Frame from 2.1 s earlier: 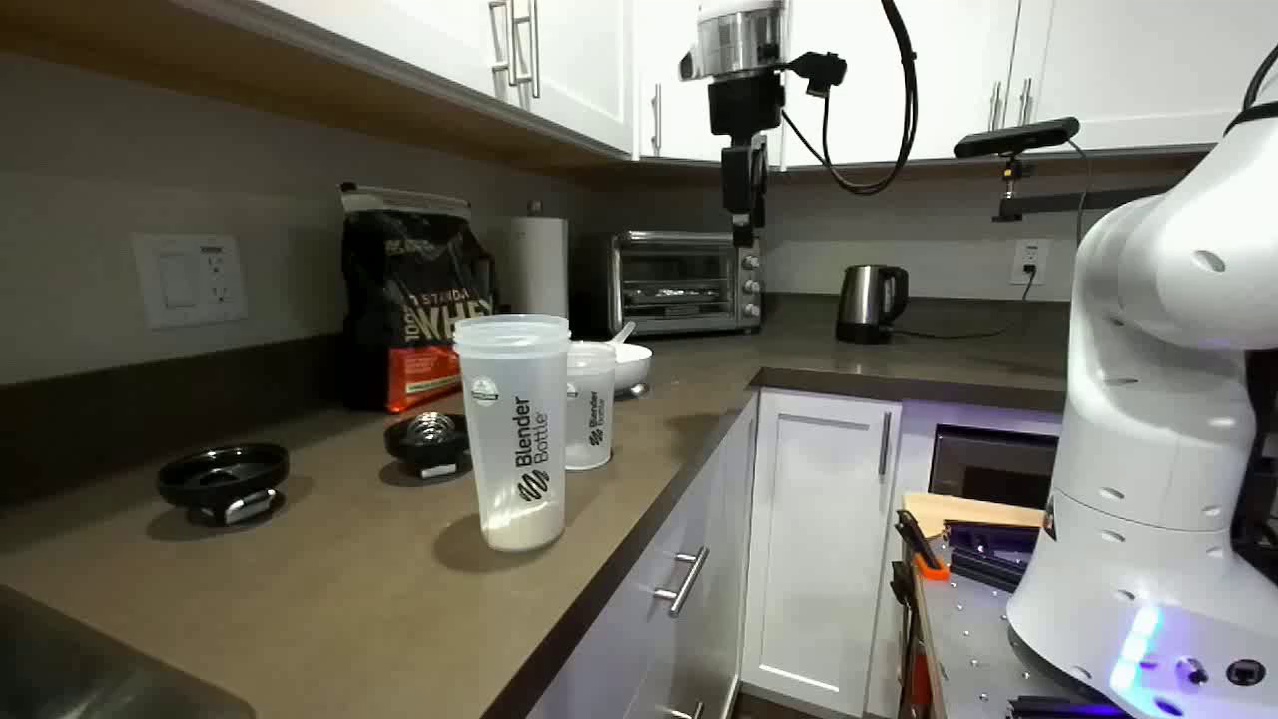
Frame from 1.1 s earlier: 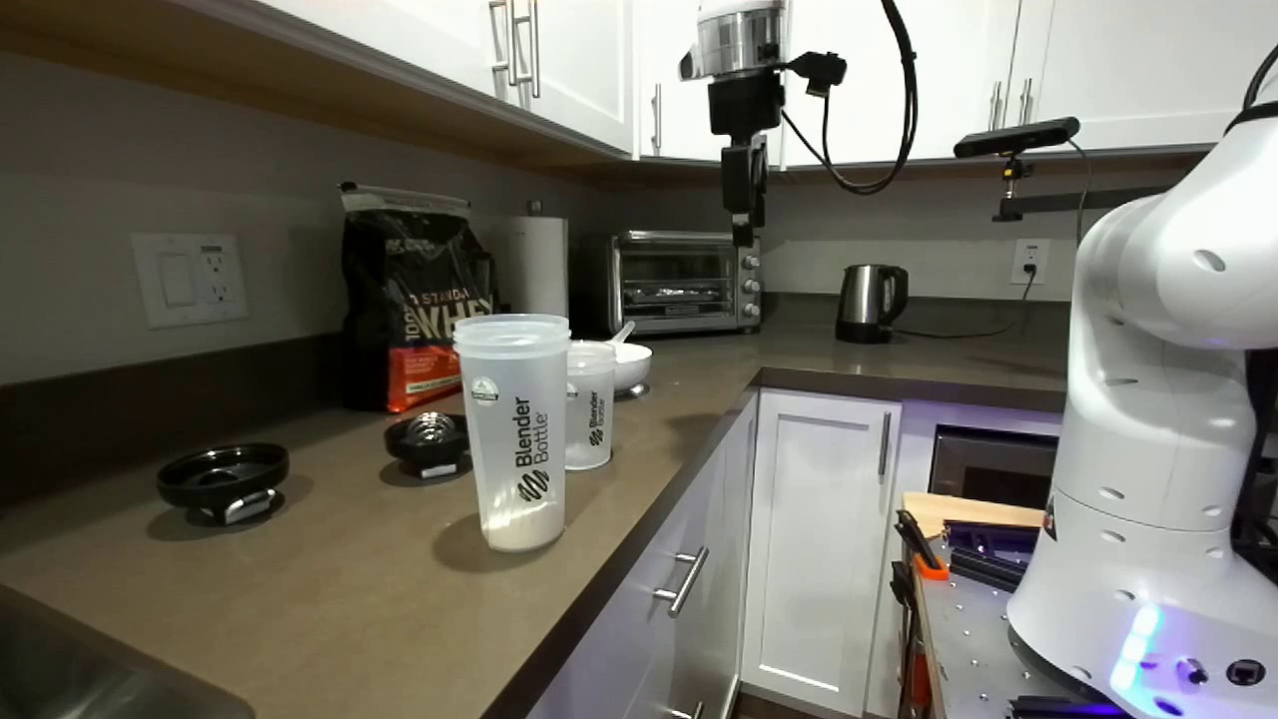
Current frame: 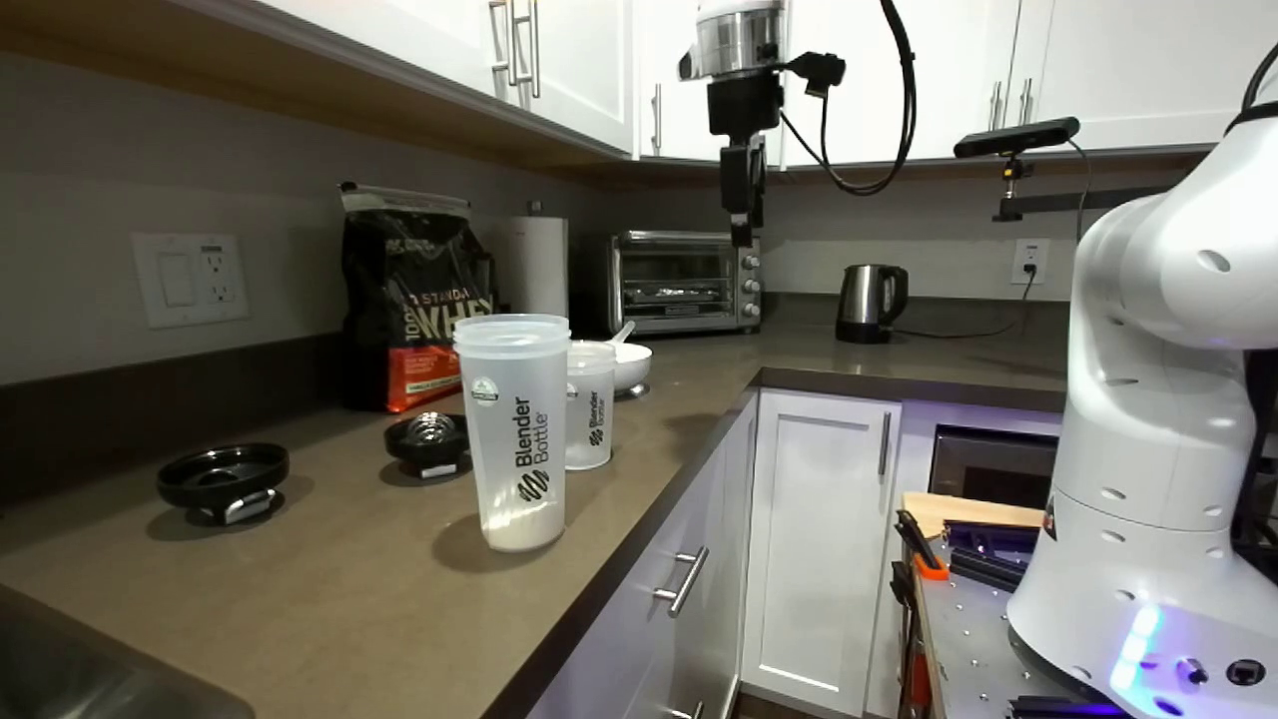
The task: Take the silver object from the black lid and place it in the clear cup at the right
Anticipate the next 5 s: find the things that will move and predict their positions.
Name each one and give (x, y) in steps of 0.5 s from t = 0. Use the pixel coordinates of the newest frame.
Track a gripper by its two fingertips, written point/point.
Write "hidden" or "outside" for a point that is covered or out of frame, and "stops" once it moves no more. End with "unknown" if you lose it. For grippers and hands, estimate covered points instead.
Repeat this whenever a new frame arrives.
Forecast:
gripper: (755, 228)/(742, 246) (745, 227)/(733, 245) (680, 212)/(667, 230) (599, 229)/(587, 244) (533, 271)/(528, 285) (501, 295)/(501, 312) (479, 315)/(480, 334) (482, 312)/(483, 328) (482, 317)/(484, 331) (477, 314)/(479, 329) (467, 315)/(464, 333)

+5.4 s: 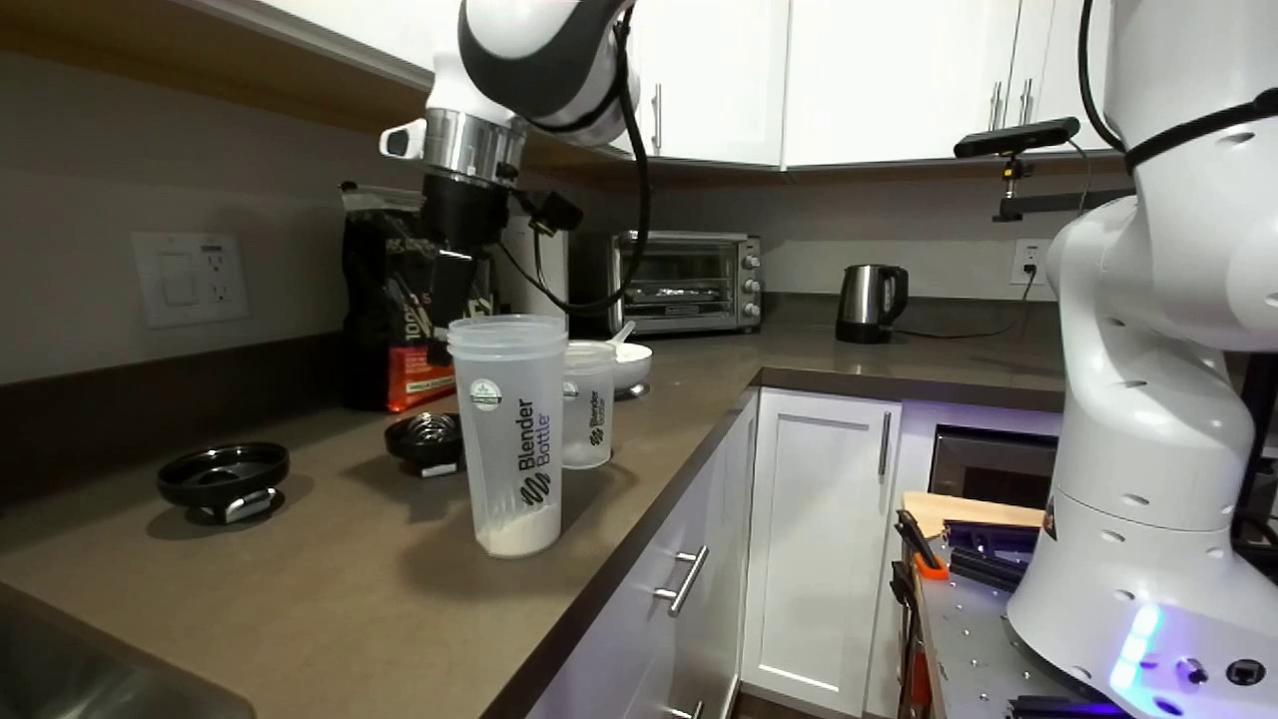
gripper: (443, 343)/(438, 364) (431, 359)/(428, 385) (430, 365)/(429, 391) (432, 370)/(433, 398) (436, 380)/(439, 409) (436, 388)/(440, 416) (432, 388)/(437, 418) (428, 369)/(438, 402) (424, 365)/(439, 400) (412, 377)/(426, 414) (417, 392)/(428, 423)

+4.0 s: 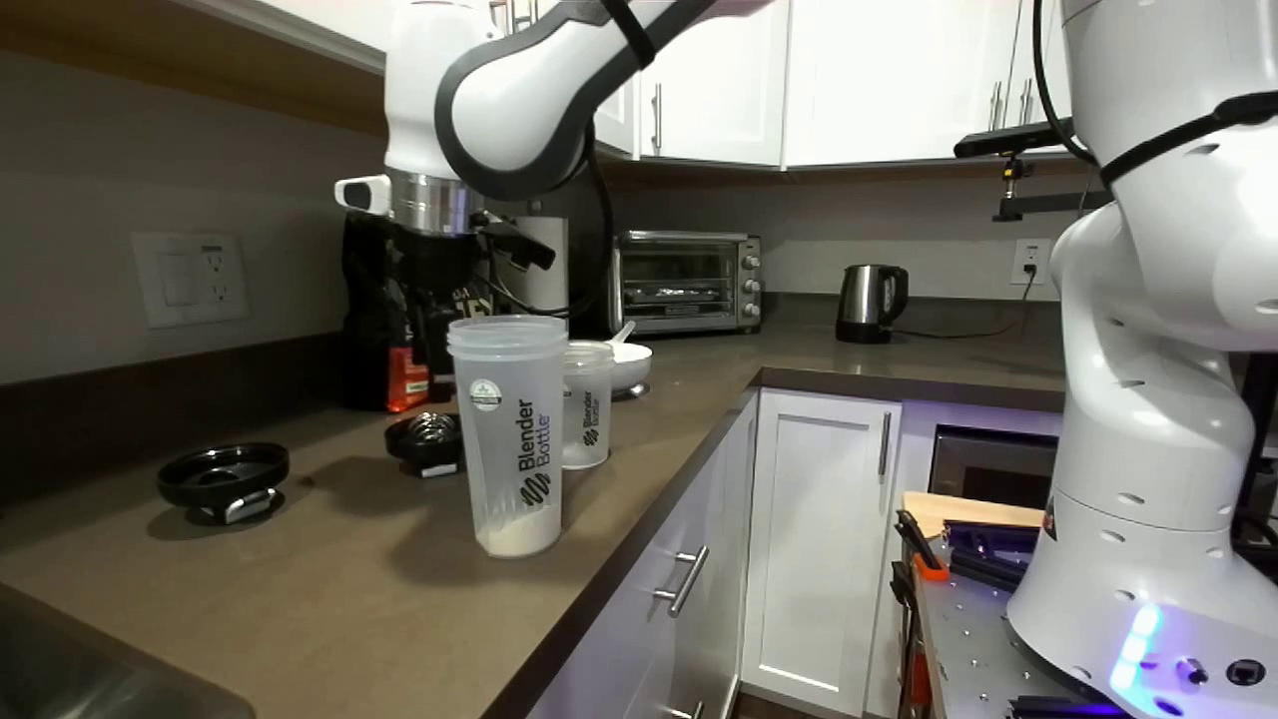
silver wire whisk ball: (429, 435) (429, 435) (429, 435) (429, 435) (429, 435) (429, 435) (428, 435) (427, 433) (427, 430) (428, 424) (433, 398)
gripper: (424, 365)/(439, 400) (412, 377)/(426, 414) (417, 392)/(428, 423) (421, 401)/(429, 426) (422, 404)/(431, 429) (427, 416)/(436, 438) (424, 424)/(427, 431) (428, 426)/(429, 427) (429, 422)/(429, 423) (427, 411)/(427, 412) (431, 392)/(431, 393)

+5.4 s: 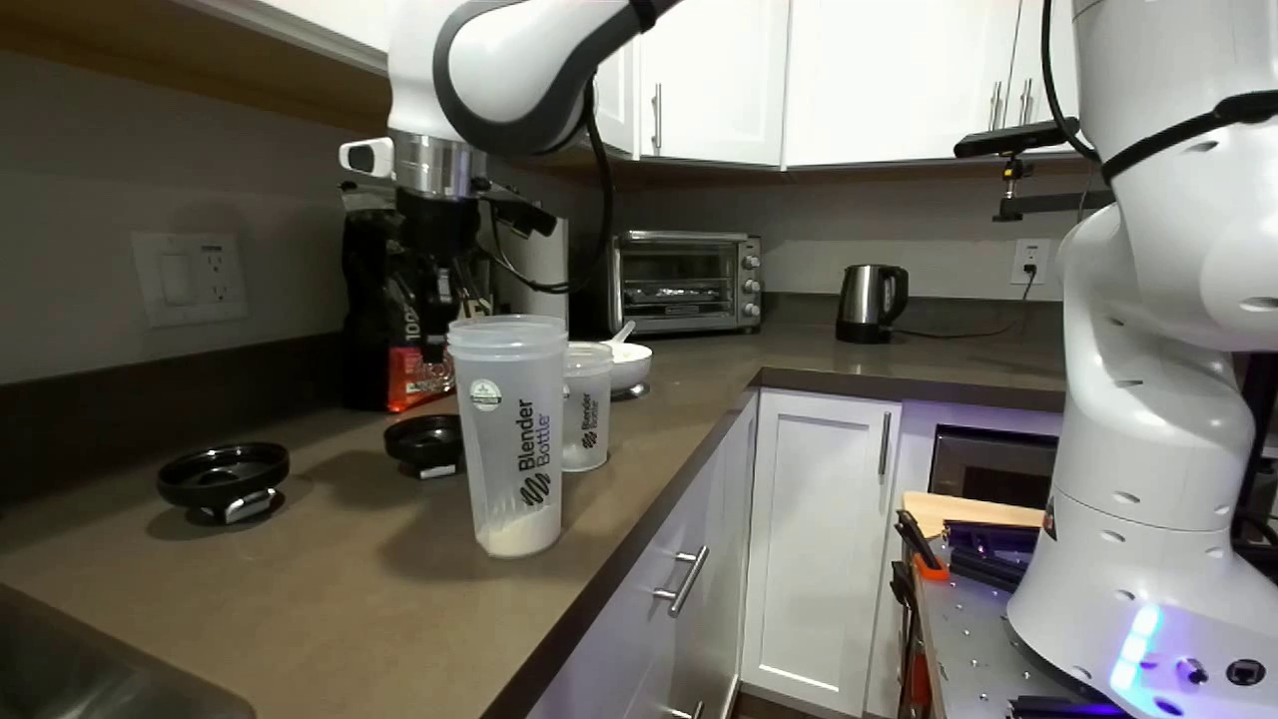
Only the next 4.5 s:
silver wire whisk ball: (439, 364) (461, 330) (483, 304) (510, 300) (539, 309) (561, 319) (577, 329) (585, 335) (583, 425) (583, 443)
gripper: (432, 361)/(432, 362) (448, 324)/(448, 325) (482, 295)/(483, 296) (506, 284)/(507, 284) (538, 300)/(539, 300) (565, 308)/(566, 309) (579, 316)/(579, 317) (576, 317)/(583, 325) (572, 303)/(589, 322) (570, 288)/(591, 311)

